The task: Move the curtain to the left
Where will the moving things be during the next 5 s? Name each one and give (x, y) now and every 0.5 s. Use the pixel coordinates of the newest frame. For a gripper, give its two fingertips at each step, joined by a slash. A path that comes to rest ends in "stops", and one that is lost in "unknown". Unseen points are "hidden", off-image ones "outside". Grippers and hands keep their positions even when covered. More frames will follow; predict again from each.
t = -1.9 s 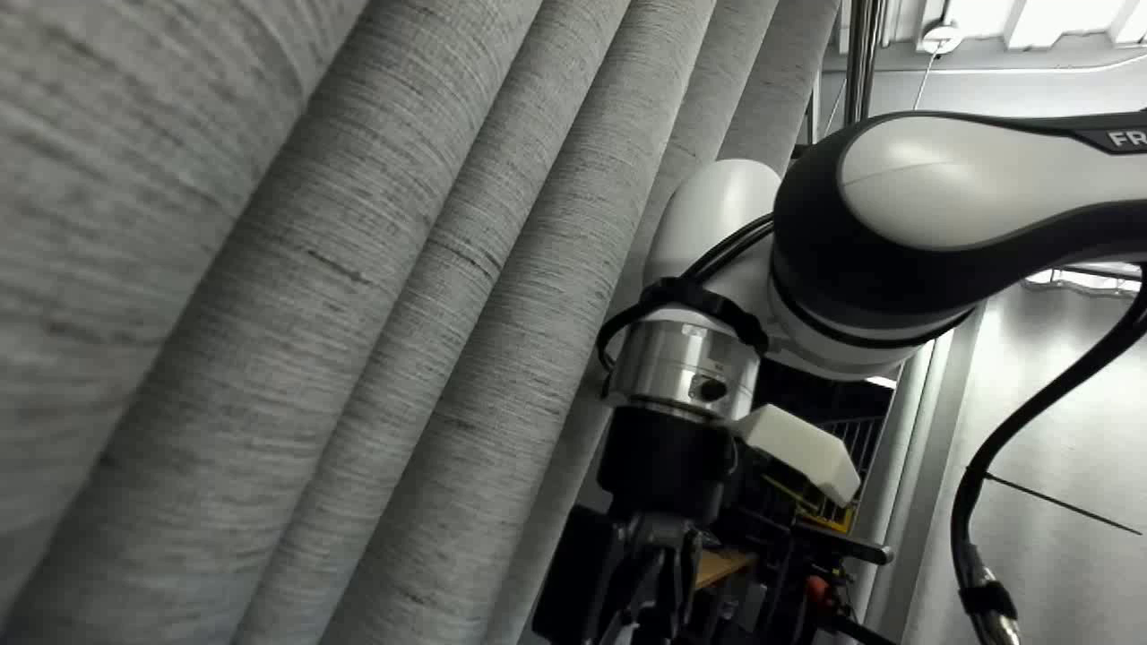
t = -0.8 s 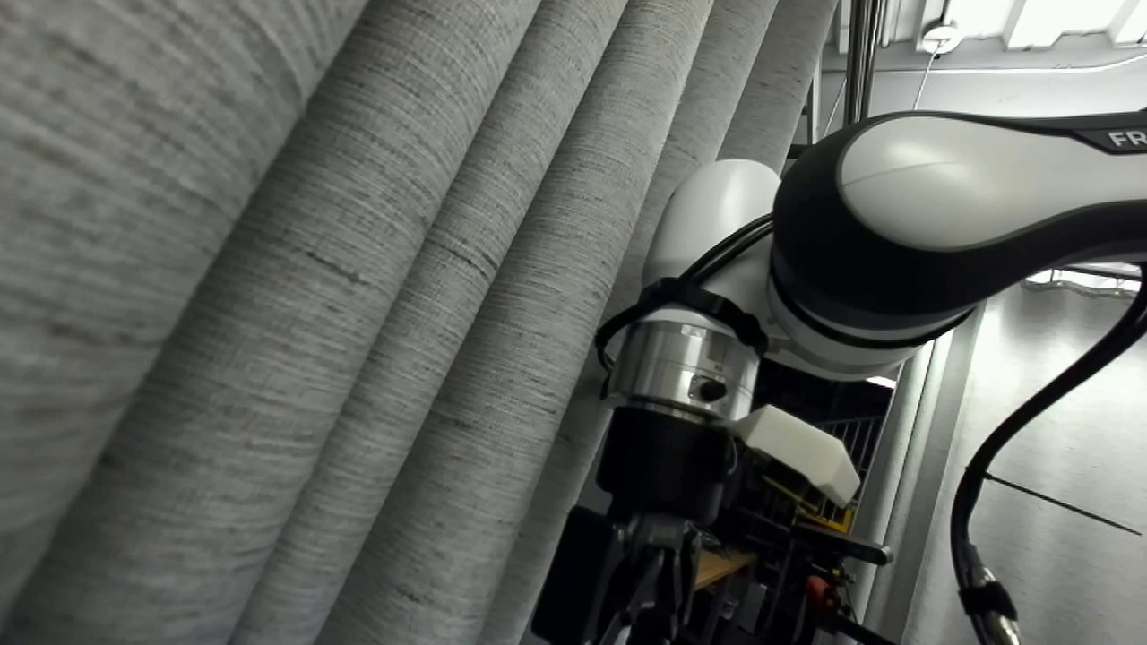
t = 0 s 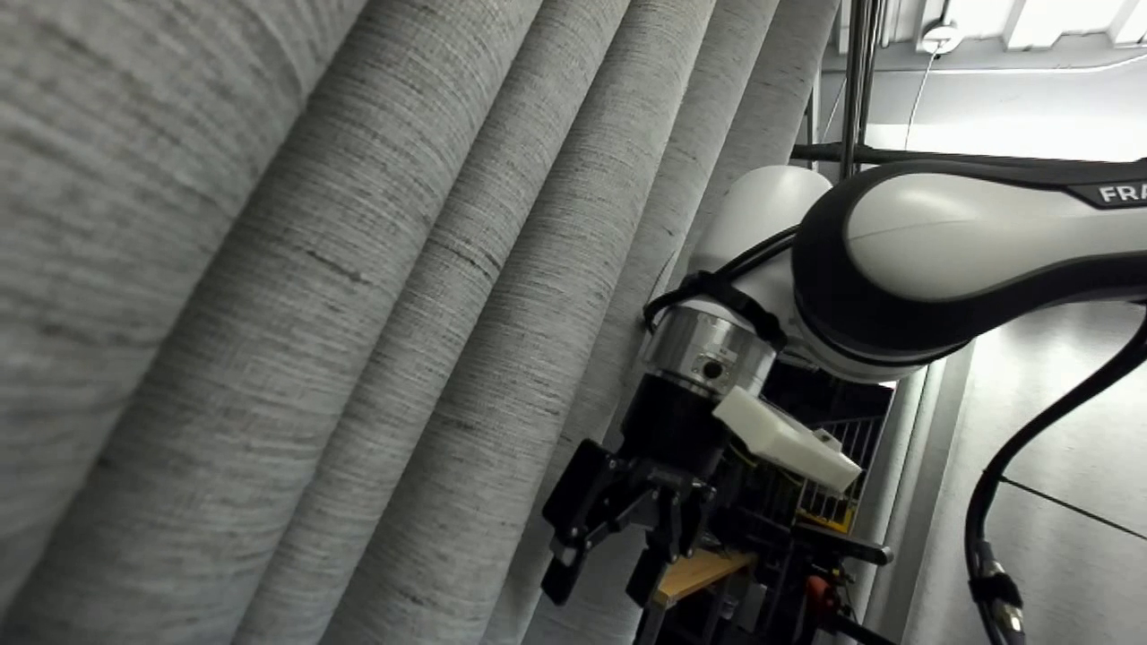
gripper: (632, 601)/(554, 599) (681, 561)/(605, 540) (723, 503)/(655, 473) (728, 456)/(667, 423) (729, 455)/(668, 422) (727, 457)/(667, 427) (736, 425)/(685, 404) (744, 371)/(701, 350) (740, 348)/(699, 328) (717, 357)/(683, 332) (694, 366)/(677, 355)

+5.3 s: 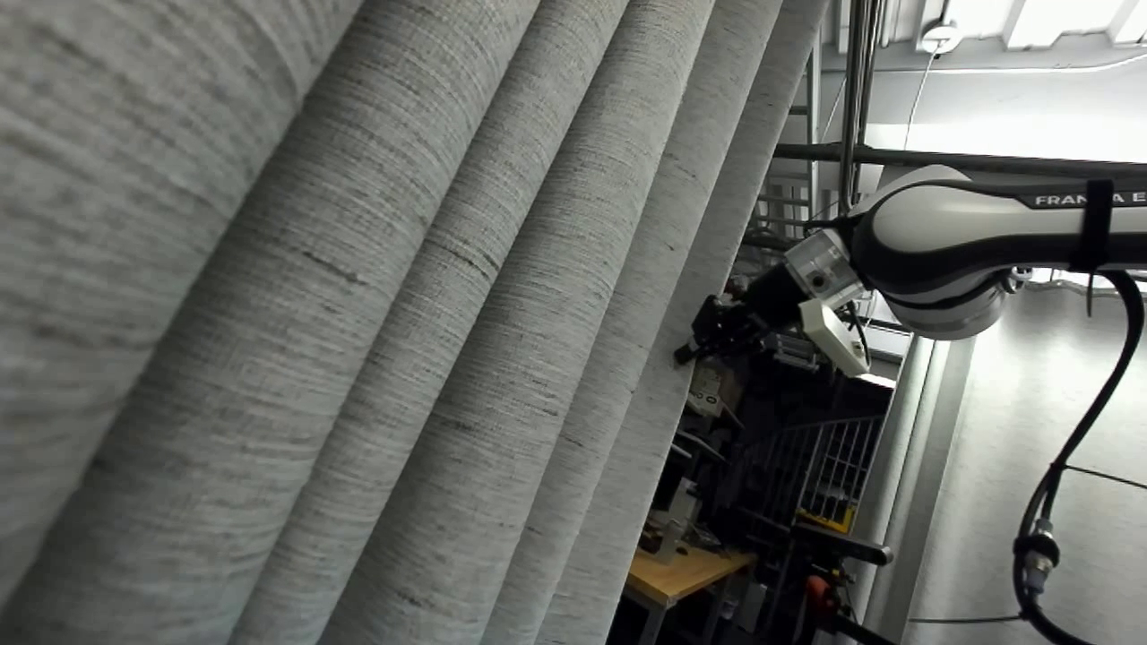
gray fabric curtain: (360, 306) (354, 305) (350, 304) (349, 303) (348, 303) (335, 302) (322, 300) (308, 296) (308, 296) (322, 302) (327, 309)
gripper: (684, 365)/(679, 361) (667, 359)/(666, 358) (621, 332)/(620, 331) (574, 297)/(574, 296) (529, 249)/(529, 248) (472, 183)/(471, 182) (411, 69)/(411, 67) outside outside outside (339, 3)/outside

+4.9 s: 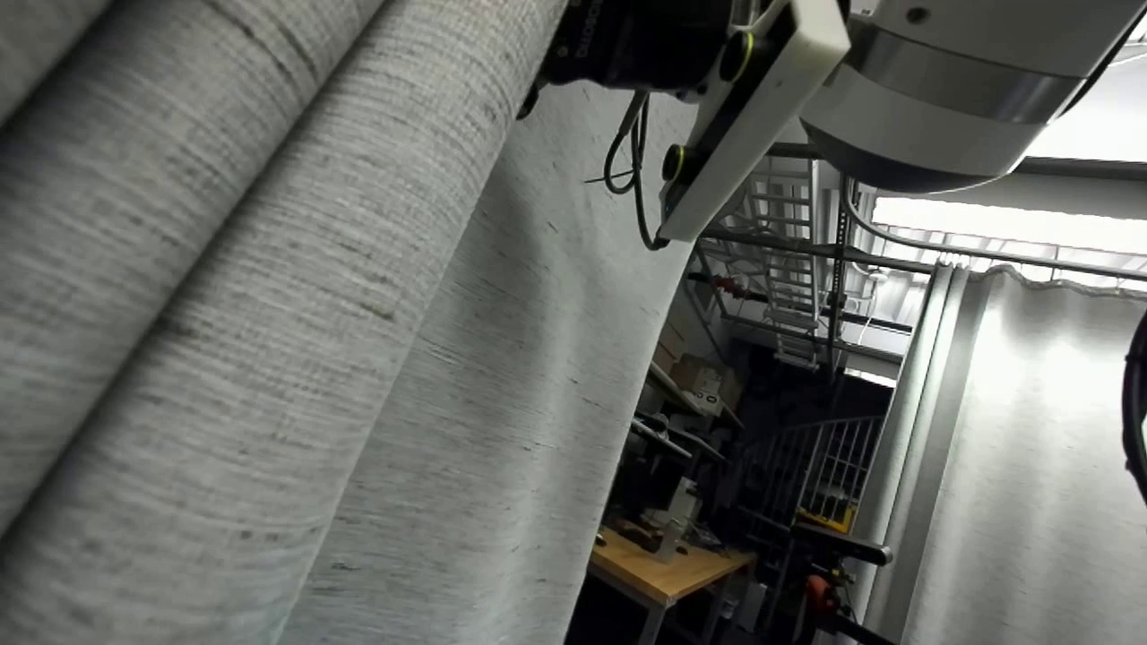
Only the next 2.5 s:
gray fabric curtain: (326, 308) (327, 311) (315, 306) (326, 301) (345, 304) (358, 306)
gripper: outside (210, 245)/(169, 186) (215, 519)/(86, 499) (405, 504)/(357, 524) (519, 453)/(487, 463) (604, 442)/(571, 442)

